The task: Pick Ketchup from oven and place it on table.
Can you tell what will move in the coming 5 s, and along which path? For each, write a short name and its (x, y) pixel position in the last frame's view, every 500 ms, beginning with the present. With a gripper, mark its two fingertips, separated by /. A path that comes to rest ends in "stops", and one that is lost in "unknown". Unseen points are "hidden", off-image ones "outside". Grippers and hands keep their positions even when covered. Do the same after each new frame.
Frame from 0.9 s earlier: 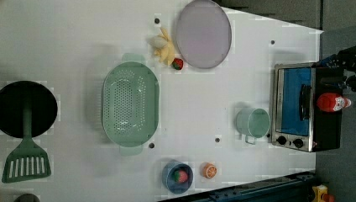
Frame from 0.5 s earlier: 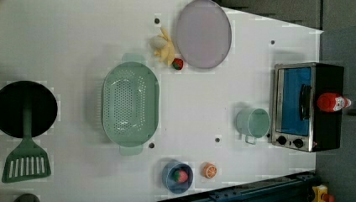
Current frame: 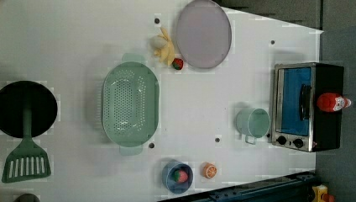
red ketchup bottle: (333, 102) (333, 102) (333, 102) (333, 99) (332, 97) (331, 96) (328, 94) (327, 93) (327, 95) hidden hidden
black robot gripper: outside outside (350, 113)/(351, 88) (341, 108)/(342, 88) (336, 103)/(335, 88) (338, 99)/(335, 89) outside outside (280, 86)/(267, 79) (261, 95)/(248, 87) (249, 105)/(237, 97)

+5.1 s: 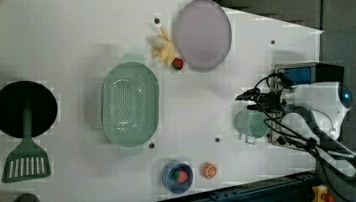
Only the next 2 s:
black robot gripper: (247, 108)/(235, 99) (245, 111)/(230, 99) (284, 100)/(271, 82) outside outside

